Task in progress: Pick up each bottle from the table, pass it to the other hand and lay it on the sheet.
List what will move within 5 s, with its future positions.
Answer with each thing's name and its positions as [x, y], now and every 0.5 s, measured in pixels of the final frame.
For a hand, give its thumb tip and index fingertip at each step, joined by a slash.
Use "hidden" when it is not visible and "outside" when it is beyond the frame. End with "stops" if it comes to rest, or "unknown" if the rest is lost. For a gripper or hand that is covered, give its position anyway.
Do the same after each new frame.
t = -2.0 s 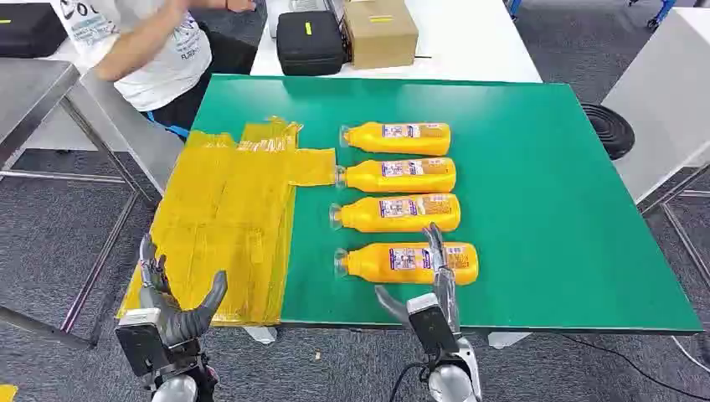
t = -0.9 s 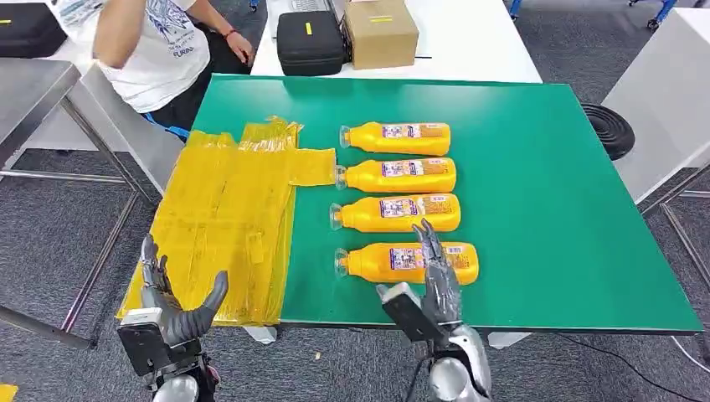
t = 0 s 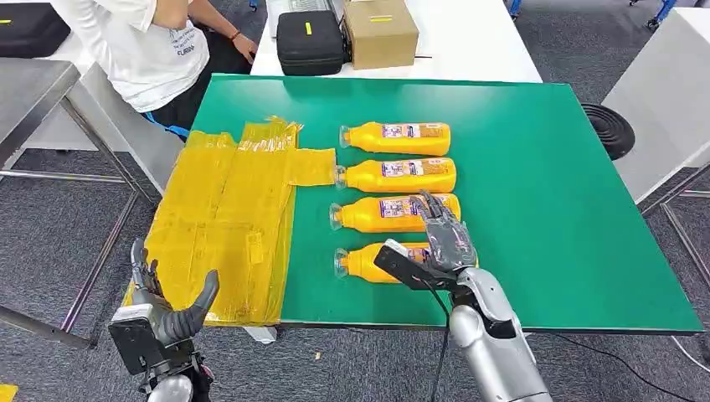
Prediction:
orange juice bottle: [407, 263] [407, 261] [409, 257] [409, 257] [409, 257] [413, 253] [420, 253] [400, 246] [380, 239] [361, 234] [340, 232]
left robot hand: [212, 272]/[139, 240] [206, 275]/[132, 248] [201, 279]/[124, 251] [200, 278]/[123, 252] [200, 278]/[123, 253] [200, 278]/[125, 251] [201, 276]/[126, 251] [201, 276]/[125, 253] [201, 276]/[124, 254] [235, 276]/[189, 235] [266, 274]/[243, 221]
right robot hand: [402, 269]/[414, 197] [405, 275]/[410, 205] [413, 278]/[417, 212] [416, 278]/[423, 219] [422, 279]/[430, 228] [428, 280]/[437, 231] [435, 283]/[449, 240] [422, 280]/[430, 230] [408, 276]/[412, 221] [384, 274]/[393, 218] [360, 274]/[373, 218]
human hand on the left: outside outside outside outside [261, 23]/[266, 30] [271, 42]/[277, 49] stops

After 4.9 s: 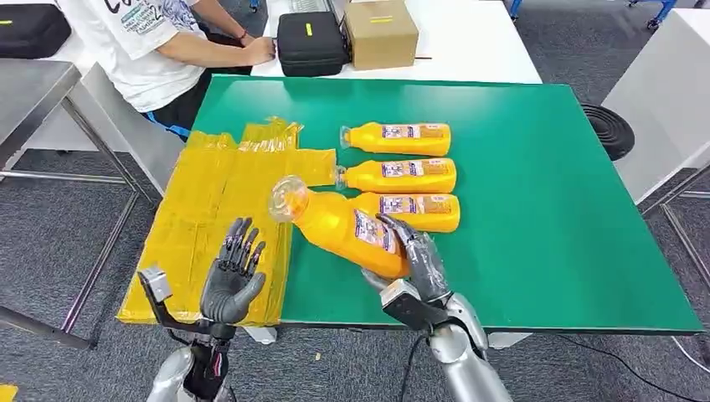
orange juice bottle: [345, 230] [321, 239] [313, 242] [311, 244] [307, 246] [302, 249] [299, 253] [297, 259] [294, 265] [302, 267] [306, 267]
left robot hand: [262, 275]/[241, 220] [285, 266]/[250, 226] [295, 267]/[259, 229] [302, 271]/[270, 226] [313, 273]/[282, 220] [323, 276]/[295, 215] [317, 271]/[294, 208] [301, 261]/[284, 199] [284, 252]/[275, 190] [298, 251]/[282, 209] [306, 254]/[288, 216]
right robot hand: [365, 272]/[378, 215] [341, 282]/[354, 227] [332, 289]/[345, 234] [329, 292]/[342, 237] [323, 296]/[337, 241] [316, 299]/[332, 244] [314, 304]/[327, 249] [313, 310]/[323, 255] [313, 315]/[318, 261] [317, 315]/[323, 261] [318, 311]/[333, 241]

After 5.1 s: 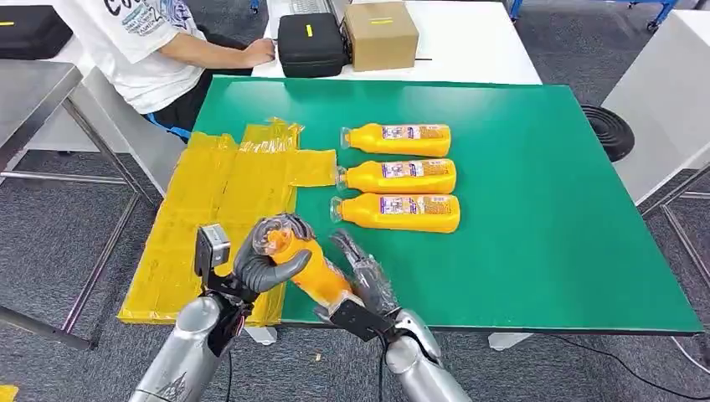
orange juice bottle: [306, 267] [290, 254] [251, 217] [203, 164] [187, 138] [200, 168] [196, 208] [200, 216] [202, 221] [202, 231] [198, 236]
left robot hand: [307, 255]/[290, 217] [282, 233]/[260, 198] [243, 196]/[215, 163] [212, 149]/[175, 113] [210, 137]/[180, 93] [221, 192]/[231, 146] [228, 234]/[247, 196] [230, 247]/[252, 209] [233, 254]/[256, 218] [236, 267]/[261, 235] [231, 274]/[259, 246]
right robot hand: [317, 310]/[336, 234] [328, 295]/[338, 222] [340, 288]/[341, 221] [348, 291]/[344, 227] [379, 285]/[376, 219] [430, 265]/[450, 192] [429, 264]/[480, 188] [420, 261]/[482, 187] [418, 263]/[479, 189] [411, 266]/[469, 191] [406, 266]/[462, 192]

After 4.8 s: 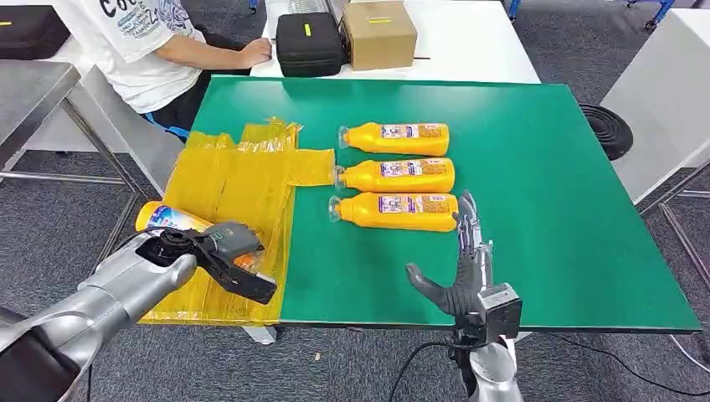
orange juice bottle: [199, 235] [196, 237] [194, 240] [193, 241] [193, 241] [193, 241] [193, 241] [193, 241] [192, 244] stops
left robot hand: [234, 273]/[261, 244] [228, 276]/[257, 248] [222, 285]/[255, 254] [219, 296]/[257, 261] [219, 297]/[257, 262] [224, 294]/[262, 259] [226, 293]/[267, 259] [230, 291]/[282, 250] [227, 284]/[280, 242] [215, 272]/[253, 225] [204, 252]/[241, 207]
right robot hand: [409, 267]/[466, 192] [403, 266]/[458, 191] [399, 265]/[453, 191] [399, 264]/[453, 191] [398, 265]/[450, 193] stops
human hand on the left: [265, 41]/[272, 49] [264, 42]/[272, 50] [259, 41]/[266, 50] [235, 44]/[241, 53] [214, 50]/[221, 59] [225, 57]/[232, 64] stops
human hand on the right: outside outside [239, 47]/[257, 42] [242, 52]/[256, 49] [248, 60]/[256, 58] stops

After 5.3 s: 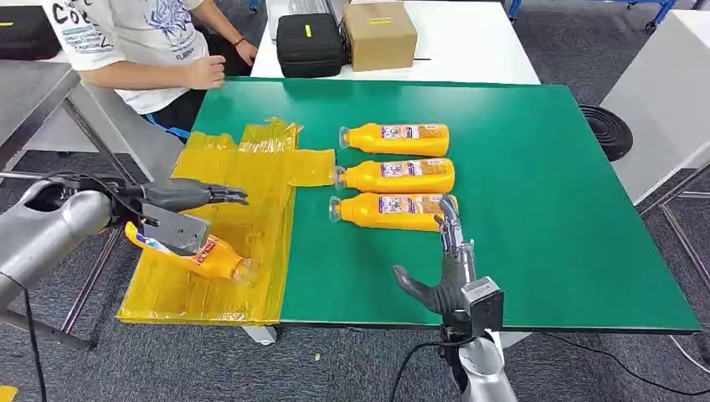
orange juice bottle: [191, 249] [191, 250] [213, 171] [231, 131] stops
orange juice bottle: [395, 212] [395, 212] [395, 212] [395, 212] [395, 212] [395, 212] [393, 214] [396, 216] [391, 202] [385, 186] [379, 171]
left robot hand: [200, 237]/[247, 198] [257, 213]/[249, 133] [266, 225]/[231, 147] [264, 229]/[218, 153] [265, 228]/[218, 153] [264, 227]/[219, 153] [264, 228]/[220, 155] [263, 226]/[218, 155] [255, 224]/[208, 159] [246, 223]/[198, 163] [238, 222]/[188, 166]
right robot hand: [396, 268]/[446, 197] [401, 270]/[437, 204] [441, 229]/[463, 175] [439, 219]/[452, 167] [433, 230]/[437, 176] [425, 240]/[426, 183] [427, 248]/[426, 195] [430, 246]/[429, 201] [424, 235]/[426, 190] [417, 224]/[423, 177] [410, 213]/[420, 165]
human hand on the left: [219, 57]/[225, 63] [169, 189]/[157, 210] [177, 146]/[174, 159] [191, 113]/[185, 125] [187, 96]/[177, 112] [197, 54]/[203, 68] [238, 57]/[246, 65] [241, 58]/[248, 66] [249, 53]/[257, 61] [258, 48]/[267, 56] [267, 44]/[277, 51]

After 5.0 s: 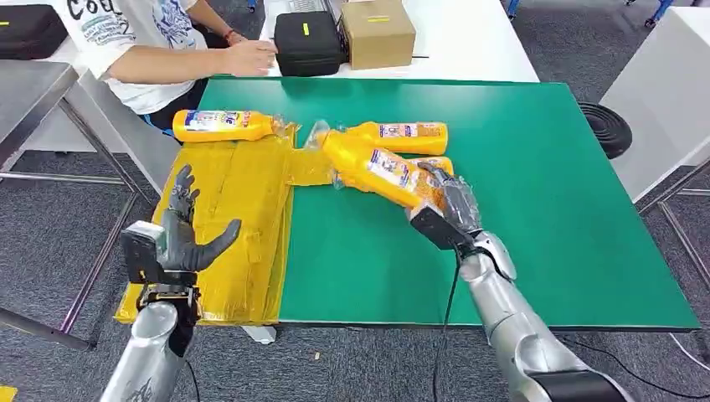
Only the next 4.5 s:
orange juice bottle: [378, 170] [332, 196] [291, 216] [270, 221] [265, 225] [264, 229] [255, 222] [239, 209] [233, 210] [228, 215]
orange juice bottle: [396, 175] [409, 217] [422, 254] [427, 268] stops
orange juice bottle: [396, 139] [396, 139] [396, 139] [400, 147] [410, 192] [412, 217] stops
left robot hand: [237, 222]/[188, 167] [249, 232]/[241, 189] [256, 233]/[276, 194] [249, 228]/[282, 191] [260, 232]/[276, 186] [278, 239]/[275, 196] [278, 234]/[260, 200] [269, 222]/[232, 192] [251, 228]/[232, 191] [230, 238]/[240, 192]
right robot hand: [409, 212]/[419, 164] [357, 239]/[376, 191] [322, 261]/[338, 208] [308, 268]/[318, 213] [301, 274]/[310, 220] [298, 281]/[307, 226] [301, 284]/[308, 225] [306, 286]/[311, 222] [331, 271]/[348, 199] [361, 251]/[393, 172]
human hand on the left: [267, 43]/[277, 51] [335, 165]/[334, 180] [368, 222]/[377, 236] [377, 174]/[386, 190] [386, 177]/[385, 198] [381, 159]/[381, 183] [324, 96]/[328, 115] [240, 39]/[245, 49] [218, 26]/[225, 34] [212, 23]/[221, 32]

